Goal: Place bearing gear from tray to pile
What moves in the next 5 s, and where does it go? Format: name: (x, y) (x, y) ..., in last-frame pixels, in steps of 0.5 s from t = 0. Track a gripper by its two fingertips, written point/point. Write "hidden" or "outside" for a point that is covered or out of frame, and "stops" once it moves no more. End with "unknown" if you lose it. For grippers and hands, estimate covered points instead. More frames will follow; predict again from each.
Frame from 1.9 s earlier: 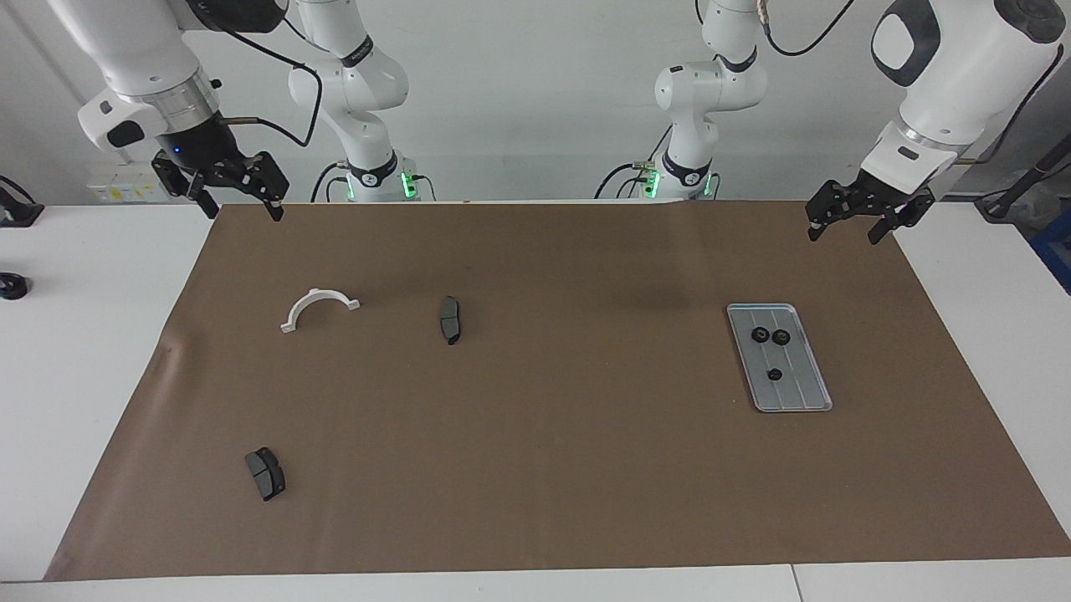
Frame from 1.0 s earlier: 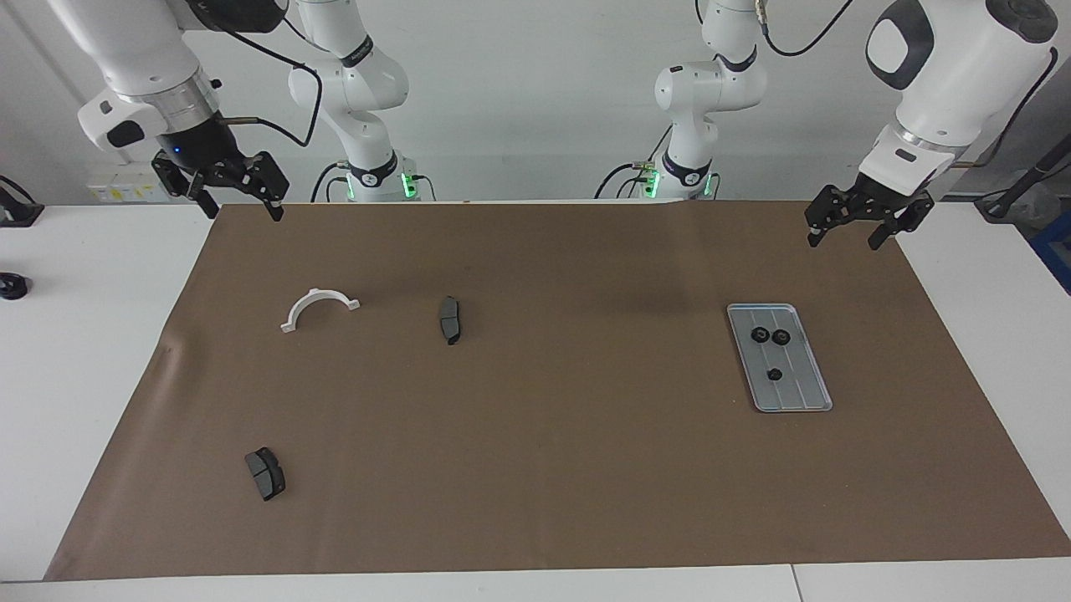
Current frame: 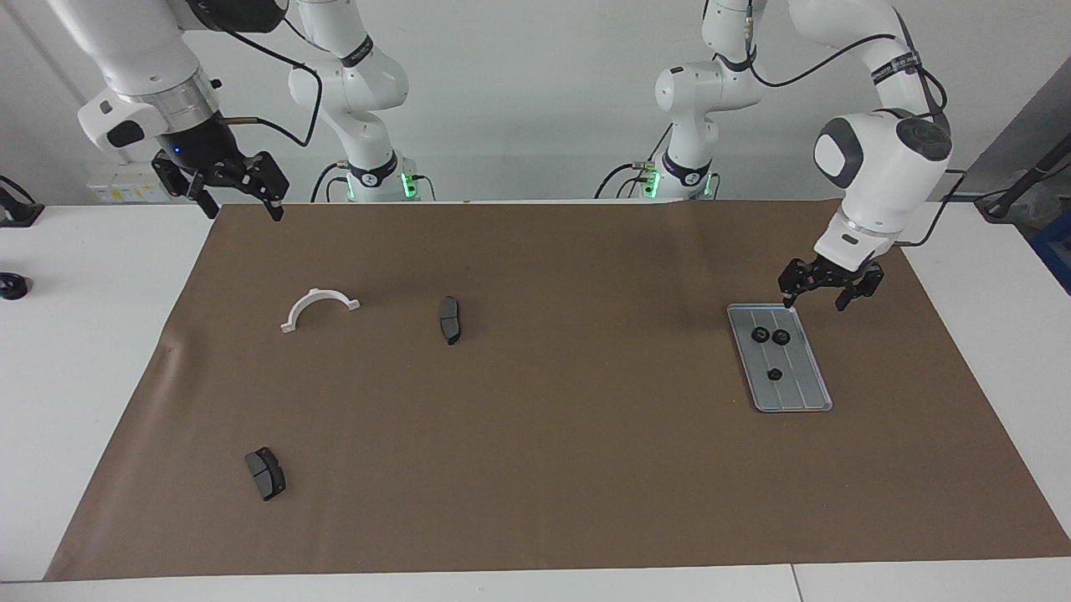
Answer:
robot's left gripper: (791, 305)/(840, 307) (779, 324)/(824, 324) (775, 332)/(813, 329) (774, 346)/(804, 339) (775, 347)/(801, 339) stops

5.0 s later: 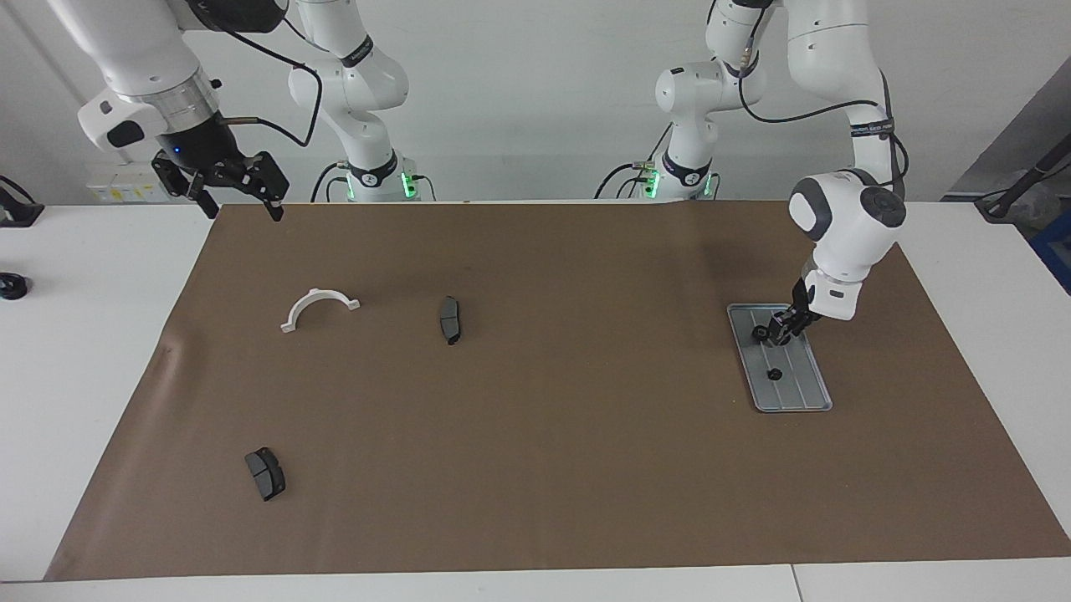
black bearing gear: (782, 336) (782, 336) (782, 336) (787, 345) (701, 357) (613, 372) (564, 389) (541, 398) (536, 412) stops
robot's left gripper: (777, 344)/(795, 335) (776, 343)/(793, 334) (776, 342)/(790, 335) (785, 350)/(798, 345) (699, 360)/(717, 359) (604, 373)/(623, 375) (541, 398)/(559, 400) (524, 399)/(544, 403) (522, 395)/(570, 402) (592, 380)/(639, 381) (686, 333)/(735, 334)
robot's right gripper: (215, 214)/(276, 216) (215, 214)/(276, 216) (215, 214)/(276, 216) (215, 214)/(276, 216) (215, 214)/(276, 216) (215, 214)/(275, 216) (205, 233)/(266, 234) (240, 296)/(300, 294) (309, 359)/(365, 357) (414, 391)/(467, 387) (498, 414)/(546, 407)

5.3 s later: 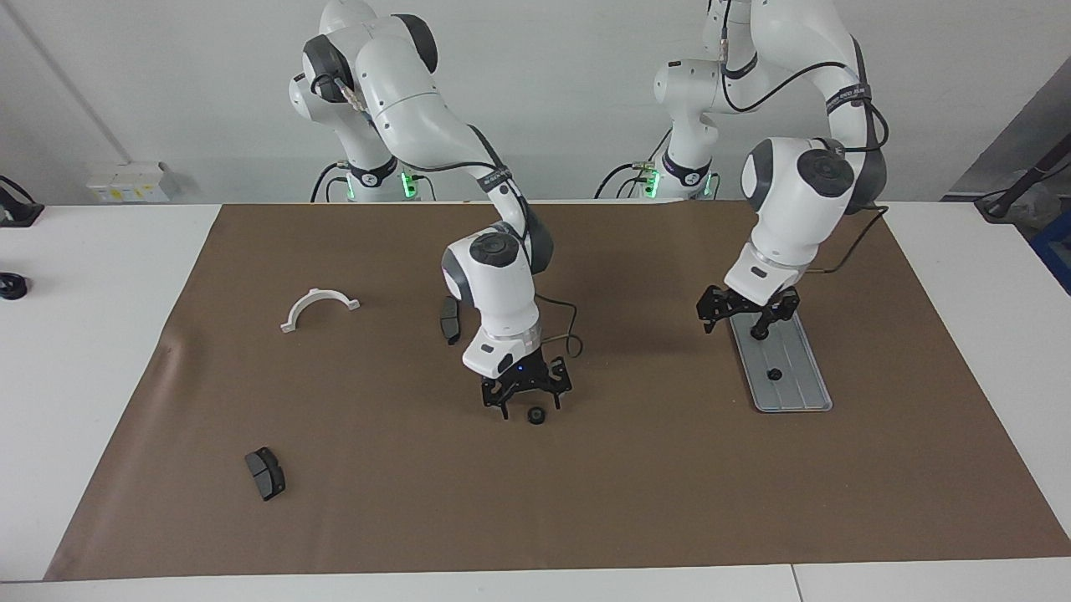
black bearing gear: (535, 415) (535, 415) (535, 415) (535, 415) (479, 412) (352, 405) (304, 397) stops
black bearing gear: (760, 333) (760, 333) (760, 333) (760, 333) (759, 339) (725, 359) (639, 383) (558, 397) (533, 416) (541, 431) (541, 431)
robot's left gripper: (734, 331)/(782, 332) (758, 342)/(803, 340) (752, 339)/(790, 337) (753, 338)/(778, 336) (756, 340)/(772, 339) (725, 369)/(743, 370) (621, 390)/(638, 390) (539, 402)/(556, 402) (515, 407)/(546, 409) (542, 402)/(588, 402) (654, 370)/(700, 368)
robot's right gripper: (512, 416)/(559, 405) (516, 417)/(545, 409) (519, 413)/(548, 405) (527, 412)/(540, 408) (449, 407)/(464, 404) (319, 397)/(335, 395) (294, 389)/(308, 387) (274, 391)/(324, 384) (317, 386)/(371, 382) (354, 396)/(409, 392) (461, 426)/(514, 414)

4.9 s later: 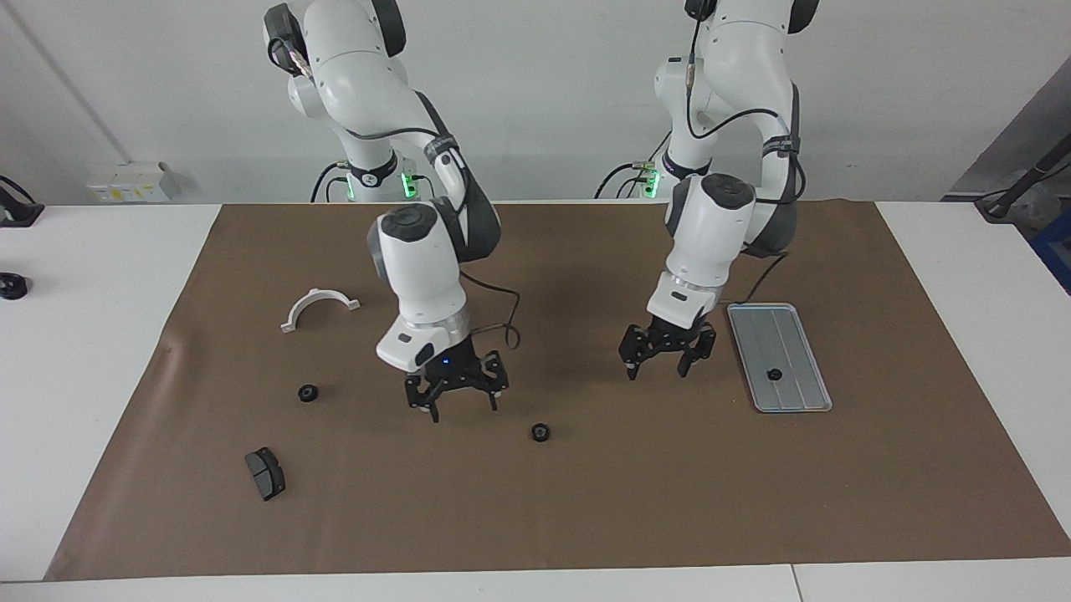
black bearing gear: (541, 431) (541, 431) (541, 431) (541, 431) (536, 431) (491, 421) (381, 378) (365, 371) (366, 370) (368, 370) hidden
small black bearing gear: (775, 373) (775, 373) (775, 373) (775, 373) (774, 373) (769, 377) (755, 385) (650, 388) (591, 395) (533, 402) (526, 410)
robot's left gripper: (631, 378)/(678, 376) (729, 357)/(777, 356) (764, 364)/(808, 362) (772, 376)/(798, 374) (769, 377)/(792, 375) (776, 380)/(786, 379) (751, 389)/(763, 389) (647, 391)/(658, 391) (578, 407)/(589, 408) (528, 408)/(541, 409) (507, 399)/(545, 402)
robot's right gripper: (435, 419)/(489, 408) (516, 430)/(564, 414) (523, 438)/(557, 424) (527, 437)/(554, 426) (532, 436)/(549, 429) (453, 426)/(473, 421) (370, 378)/(389, 375) (356, 373)/(373, 370) (340, 368)/(385, 363) (334, 377)/(387, 374) (331, 399)/(387, 396)

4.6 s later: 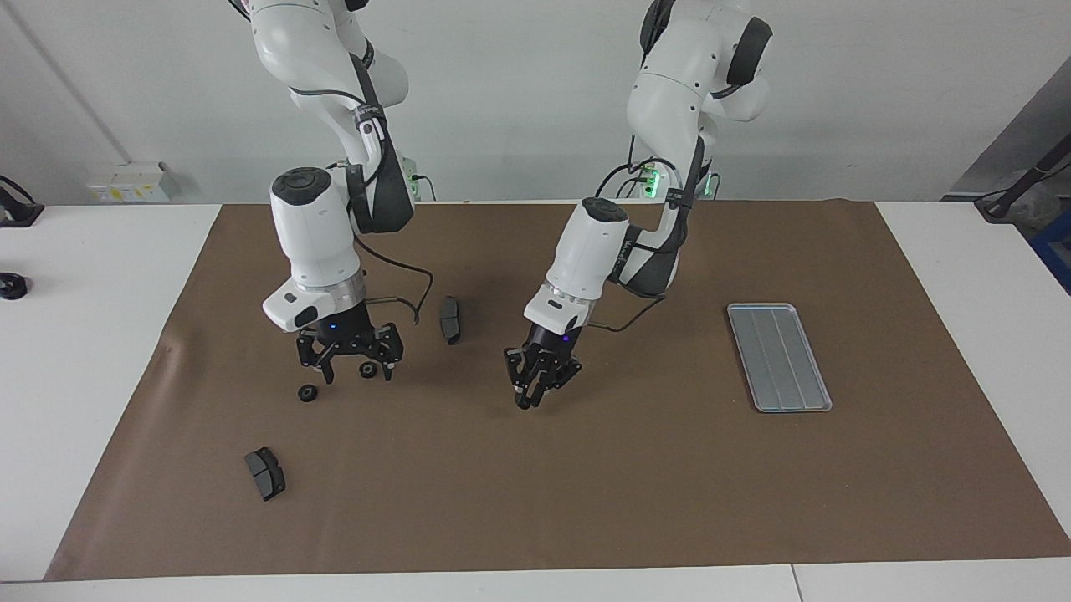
small black bearing gear: (522, 403) (527, 412) (529, 415) (529, 415) (529, 415) (527, 415) (506, 417) (415, 418) (369, 426) (347, 427) (350, 425)
robot's left gripper: (519, 405)/(533, 406) (512, 398)/(557, 400) (622, 373)/(670, 372) (718, 323)/(769, 325) (796, 266)/(851, 270) (804, 236)/(861, 240) (793, 222)/(848, 227) stops
robot's right gripper: (332, 380)/(385, 378) (336, 406)/(391, 403) (442, 431)/(494, 421) (516, 421)/(562, 406) (515, 422)/(545, 413) (522, 421)/(534, 418) (501, 424)/(514, 421) (359, 426)/(373, 425) (334, 432)/(347, 431) (334, 429)/(359, 427) (278, 390)/(333, 391)

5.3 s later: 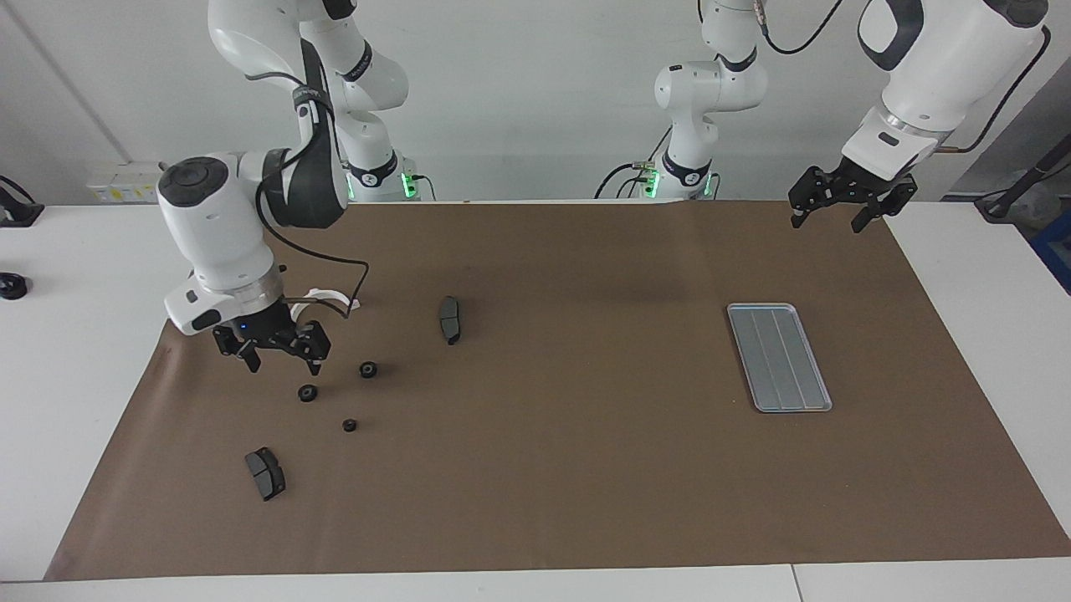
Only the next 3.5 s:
robot's right gripper: (248, 351)/(304, 355) (213, 262)/(271, 268) (195, 232)/(252, 239) (200, 234)/(257, 241) (208, 235)/(267, 240) (215, 235)/(274, 240) (206, 215)/(268, 221) (207, 216)/(269, 222)

